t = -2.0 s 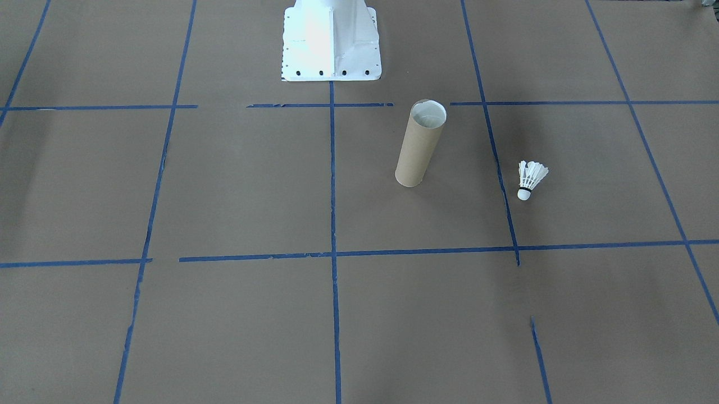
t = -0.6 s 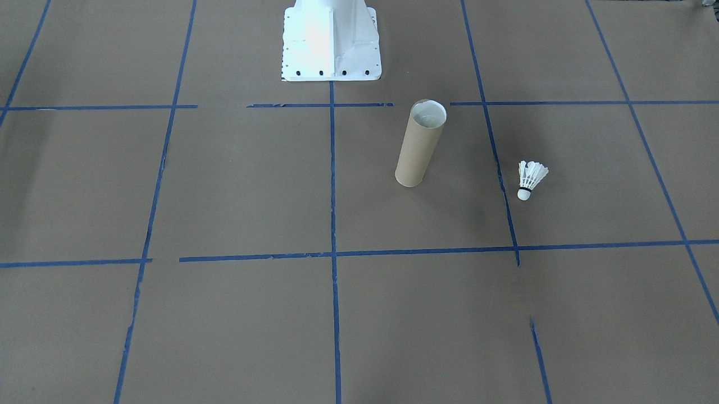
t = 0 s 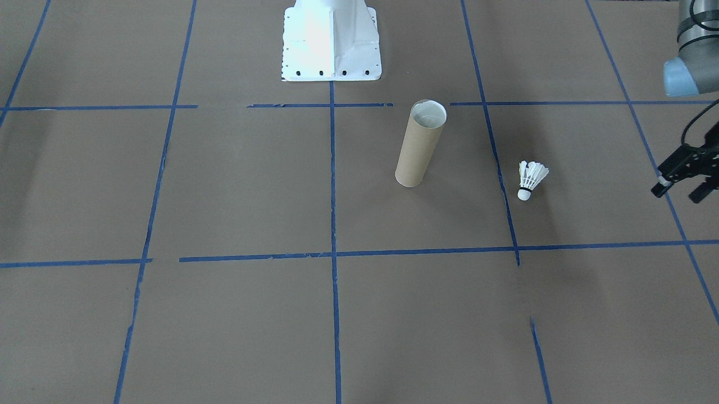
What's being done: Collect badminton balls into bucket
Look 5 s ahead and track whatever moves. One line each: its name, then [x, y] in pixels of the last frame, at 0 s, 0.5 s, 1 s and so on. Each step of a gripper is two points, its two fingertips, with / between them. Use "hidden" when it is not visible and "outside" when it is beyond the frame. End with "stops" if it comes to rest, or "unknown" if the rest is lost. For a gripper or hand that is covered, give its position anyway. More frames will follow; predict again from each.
white shuttlecock: [530, 178] [530, 178] [530, 178] [530, 178] [530, 178] [530, 179] [536, 173] [547, 163] [558, 152] [540, 129] [501, 107]
black two-finger gripper: [656, 193]/[694, 200] [614, 186]/[642, 188] [573, 179]/[590, 176] [536, 173]/[544, 167] [531, 177]/[539, 171] [531, 176]/[537, 172] [536, 169]/[541, 166] [545, 157]/[549, 155] [554, 146]/[558, 144] [532, 121]/[537, 119] [490, 100]/[494, 99]

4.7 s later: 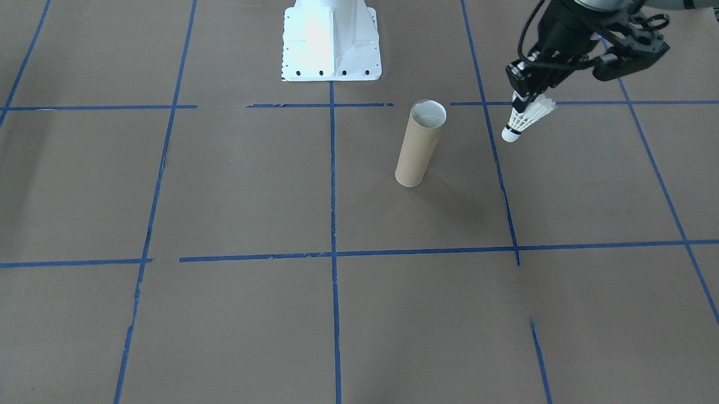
white shuttlecock: [527, 117] [481, 100] [446, 89] [440, 94] [439, 98] [436, 103] [432, 110] [428, 116] stops
black two-finger gripper: [518, 108]/[522, 107] [469, 93]/[473, 93] [432, 84]/[436, 84] [427, 89]/[431, 89] [425, 93]/[431, 93] [439, 104]/[455, 102] [472, 123]/[512, 118] [500, 140]/[562, 131] outside outside outside

